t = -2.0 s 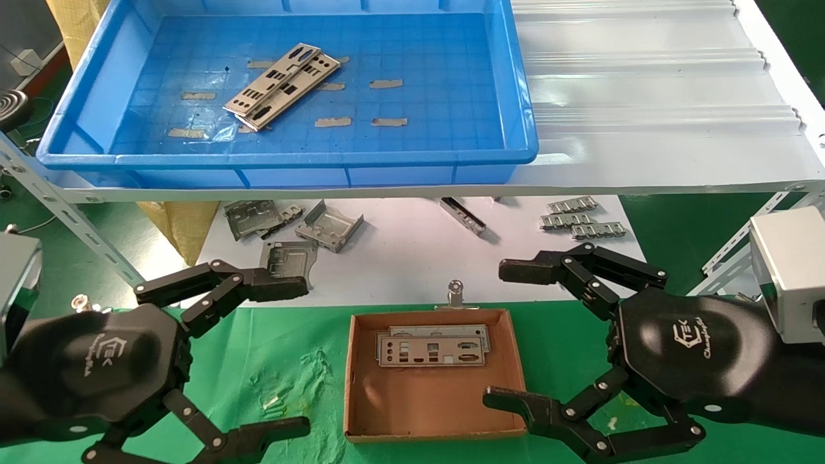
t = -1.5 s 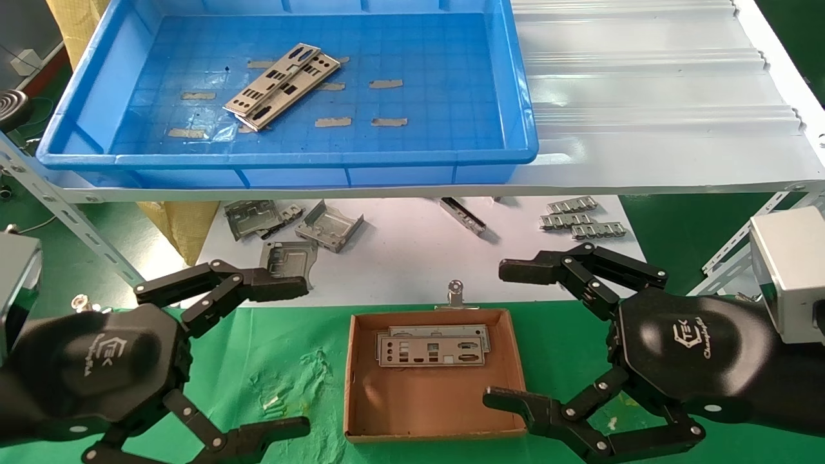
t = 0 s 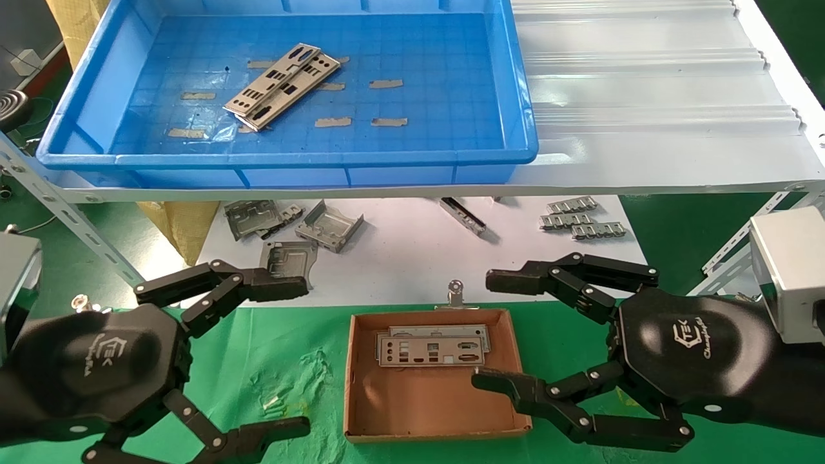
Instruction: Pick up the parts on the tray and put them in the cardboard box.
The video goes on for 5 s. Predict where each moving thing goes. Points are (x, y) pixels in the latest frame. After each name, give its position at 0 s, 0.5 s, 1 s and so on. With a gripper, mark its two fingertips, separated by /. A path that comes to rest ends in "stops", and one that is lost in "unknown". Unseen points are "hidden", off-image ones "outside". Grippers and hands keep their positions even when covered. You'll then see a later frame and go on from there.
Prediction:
perforated metal plate: (272, 80) (272, 80) (272, 80) (272, 80) (272, 80) (272, 80) (272, 80) (274, 80) (279, 81) (283, 66) (310, 31)
robot's left gripper: (299, 413)/(298, 301) (299, 413)/(298, 301) (299, 411)/(298, 300) (338, 253)/(325, 167) (345, 62)/(307, 25) (321, 60)/(278, 40) (314, 67)/(272, 51) (312, 75)/(277, 60) (315, 77)/(296, 69) (312, 45)/(296, 37) outside
robot's right gripper: (483, 384)/(490, 279) (472, 354)/(477, 300) (470, 333)/(471, 318) (470, 329)/(471, 322) (470, 329)/(471, 322) (470, 329)/(471, 322) (470, 330)/(471, 321) (471, 344)/(474, 308) (479, 375)/(485, 285) (490, 396)/(497, 273) (492, 399)/(499, 271)

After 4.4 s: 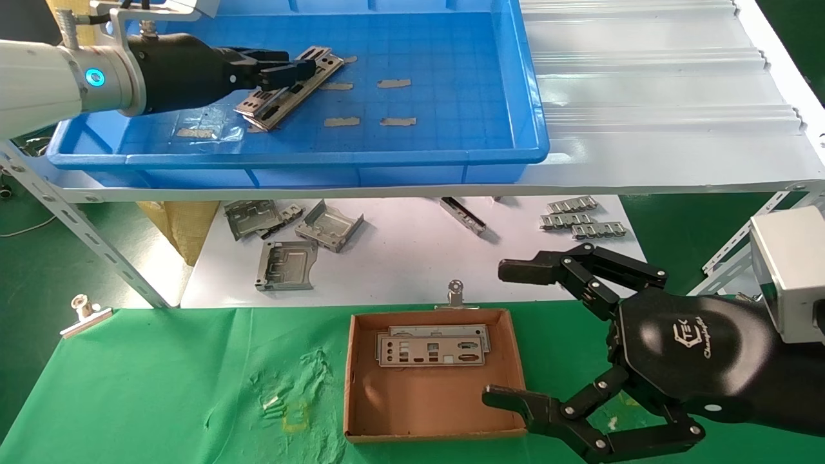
perforated metal plate: (282, 81) (298, 25) (359, 80) (407, 229) (422, 314) (425, 348) (423, 358) (422, 367) (421, 375) stops
robot's left gripper: (313, 56)/(297, 49) outside (398, 59)/(388, 38) (435, 243)/(433, 216) (443, 332)/(442, 310) (448, 356)/(447, 334) (452, 353)/(450, 325) (468, 363)/(459, 311) (457, 363)/(446, 298) (422, 347)/(409, 279) (378, 345)/(366, 269)

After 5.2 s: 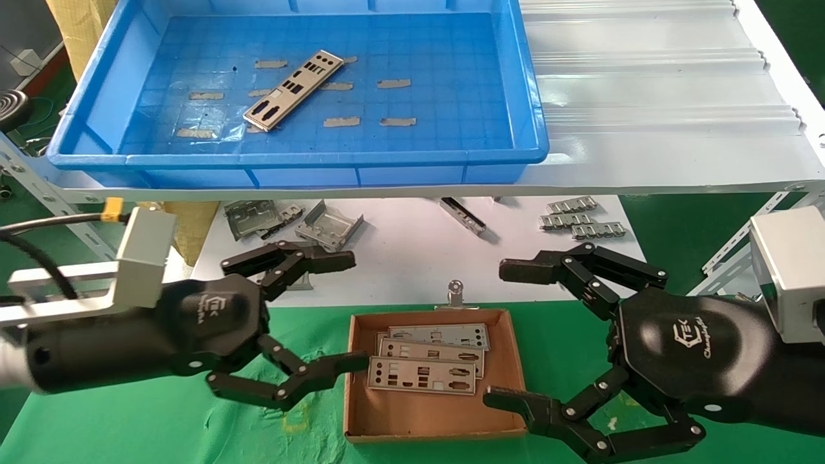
robot's left gripper: (359, 350)/(349, 270) (313, 390)/(309, 288) (293, 425)/(295, 308) (297, 417)/(297, 304) stops

